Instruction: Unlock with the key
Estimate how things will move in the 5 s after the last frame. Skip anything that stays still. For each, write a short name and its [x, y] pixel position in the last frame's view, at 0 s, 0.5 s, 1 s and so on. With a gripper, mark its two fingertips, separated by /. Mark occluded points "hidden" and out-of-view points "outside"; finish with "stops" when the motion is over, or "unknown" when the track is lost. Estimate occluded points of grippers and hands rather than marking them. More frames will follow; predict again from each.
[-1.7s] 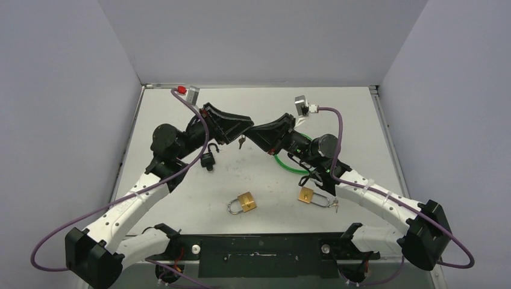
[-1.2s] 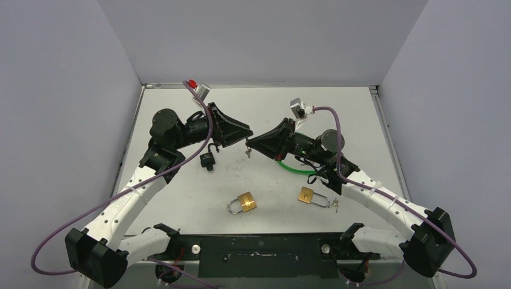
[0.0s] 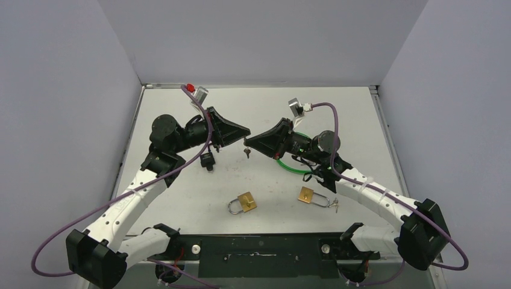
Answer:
brass padlock: [243, 204] [243, 204] [243, 204] [243, 203] [241, 202] [235, 196] [234, 196] [234, 196] [235, 196] [235, 195] [237, 186]
small silver keys on a ring: [247, 148] [258, 147] [269, 164] [273, 176] [272, 176] [273, 177] [273, 182] [272, 184] [276, 184] [275, 184] [266, 194]
robot's left gripper: [251, 131]/[251, 131] [234, 119]/[244, 121] [240, 181]/[255, 180] [237, 207]/[249, 203] [234, 195]/[247, 191] [233, 186]/[246, 182] [227, 188]/[244, 183] [223, 194]/[245, 189] [225, 199]/[246, 194] [229, 198]/[244, 195] [232, 191]/[247, 186]
robot's right gripper: [247, 142]/[247, 142] [258, 144]/[258, 144] [274, 166]/[274, 166] [273, 172]/[273, 172] [273, 173]/[273, 173] [274, 173]/[274, 173] [273, 180]/[273, 180] [273, 180]/[273, 180] [276, 180]/[276, 180] [277, 180]/[277, 180] [271, 185]/[271, 185]

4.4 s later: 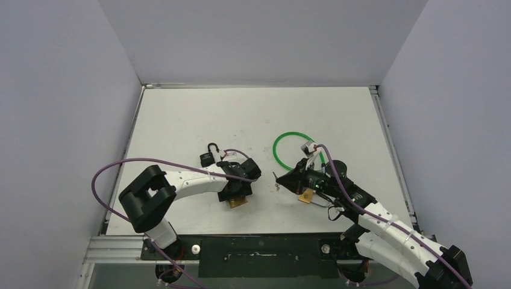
brass padlock: [235, 196] [236, 187] [239, 179] [241, 179] [242, 180] [243, 180] [243, 179] [243, 178] [243, 169] [247, 159] [249, 151]
small silver keys on a ring: [276, 183] [267, 192] [259, 200] [257, 200] [255, 200] [254, 198] [253, 195] [250, 190] [249, 183] [252, 173] [256, 164]
robot's left gripper: [229, 198]/[244, 195] [231, 194]/[246, 190] [234, 181]/[247, 174] [239, 180]/[251, 173] [239, 182]/[251, 175] [239, 182]/[251, 174] [240, 181]/[252, 173] [240, 181]/[251, 172] [241, 172]/[250, 163] [245, 164]/[253, 155] [246, 155]/[254, 145]
robot's right gripper: [277, 180]/[277, 180] [274, 182]/[274, 182] [259, 197]/[259, 197] [256, 195]/[256, 195] [253, 194]/[253, 194] [252, 194]/[252, 194] [252, 191]/[252, 191] [249, 186]/[249, 186] [249, 177]/[249, 177] [252, 171]/[253, 172] [250, 160]/[261, 157]

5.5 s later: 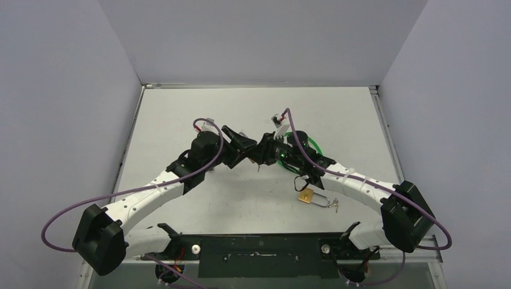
brass padlock: [251, 150] [255, 150] [256, 148] [258, 147] [259, 149] [247, 165] [234, 177] [224, 182] [226, 181] stops
small silver keys on a ring: [259, 164] [262, 165] [265, 163] [267, 161] [268, 162] [255, 176] [242, 185] [235, 189] [241, 187] [248, 182] [246, 184]
robot's left gripper: [249, 153]/[256, 143] [240, 148]/[250, 137] [240, 143]/[243, 141] [244, 136]/[246, 135] [222, 153]/[240, 150] [204, 147]/[225, 145] [200, 143]/[220, 140] [199, 143]/[220, 141] [201, 142]/[221, 139] stops
robot's right gripper: [246, 154]/[248, 153] [252, 154]/[254, 154] [252, 155]/[253, 155] [247, 152]/[247, 153] [261, 149]/[262, 151] [245, 164]/[247, 165] [225, 184]/[227, 185] [208, 186]/[217, 190] [226, 174]/[240, 175] [235, 175]/[246, 173] [230, 183]/[236, 182]

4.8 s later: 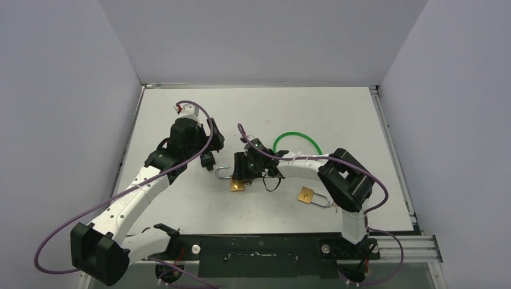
small silver keys on a ring: hidden hidden [307, 163] [307, 163] [307, 163] [305, 163] [297, 160] [283, 157] [272, 162] [270, 163] [268, 163]
robot's left gripper: [204, 141]/[223, 137] [205, 142]/[225, 138] [205, 141]/[225, 136] [206, 142]/[225, 137] [206, 143]/[225, 138] [206, 143]/[225, 139] [217, 147]/[234, 144] [256, 156]/[269, 156] [269, 159]/[272, 158] [271, 159]/[271, 159] [266, 156]/[266, 156]
robot's right gripper: [233, 179]/[242, 178] [225, 185]/[235, 183] [273, 143]/[285, 145] [300, 160]/[312, 162] [303, 162]/[312, 163] [305, 160]/[307, 161] [299, 154]/[301, 155] [280, 154]/[282, 155] [272, 157]/[274, 158] [270, 158]/[272, 159] [269, 155]/[280, 162]

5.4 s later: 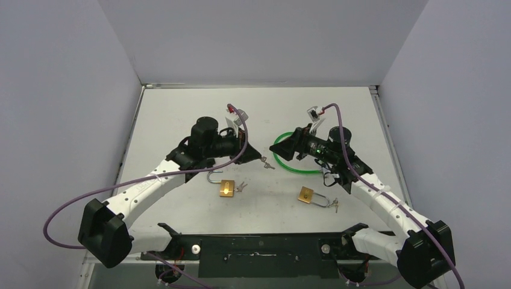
small silver keys on a ring: [267, 164] [260, 176] [259, 179] [258, 180] [260, 176] [274, 168] [306, 160] [319, 168] [311, 165] [304, 165] [305, 174]
green cable lock: [299, 153] [299, 153] [299, 153] [299, 153] [299, 153] [299, 153] [299, 153] [300, 154] [286, 156] [266, 156] [260, 156]
robot's left gripper: [262, 155]/[262, 155] [259, 168]/[259, 168] [259, 169]/[259, 169] [259, 171]/[259, 171] [258, 169]/[258, 170] [245, 146]/[256, 155] [275, 156]/[286, 161] [290, 157]/[295, 159] [274, 156]/[278, 156] [244, 158]/[254, 158] [272, 162]/[286, 163]
robot's right gripper: [270, 148]/[279, 144] [258, 171]/[260, 167] [257, 174]/[258, 172] [258, 178]/[258, 176] [258, 177]/[258, 177] [273, 160]/[273, 160] [310, 154]/[310, 154] [324, 163]/[324, 163] [313, 163]/[313, 163] [303, 162]/[303, 162] [308, 173]/[308, 173]

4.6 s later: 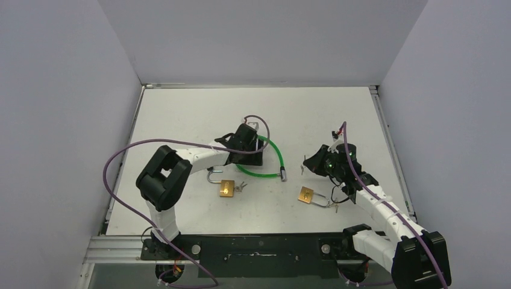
small silver keys on a ring: [303, 166] [305, 177] [306, 183] [303, 182] [292, 180] [282, 177] stops
robot's left gripper: [249, 161]/[262, 162] [272, 164]/[286, 164] [279, 165]/[286, 165] [281, 164]/[281, 164] [276, 162]/[276, 162] [277, 147]/[278, 147] stops
robot's right gripper: [305, 162]/[305, 162] [308, 177]/[308, 177] [306, 180]/[306, 180] [305, 179]/[305, 179] [296, 177]/[296, 177] [282, 176]/[282, 176] stops

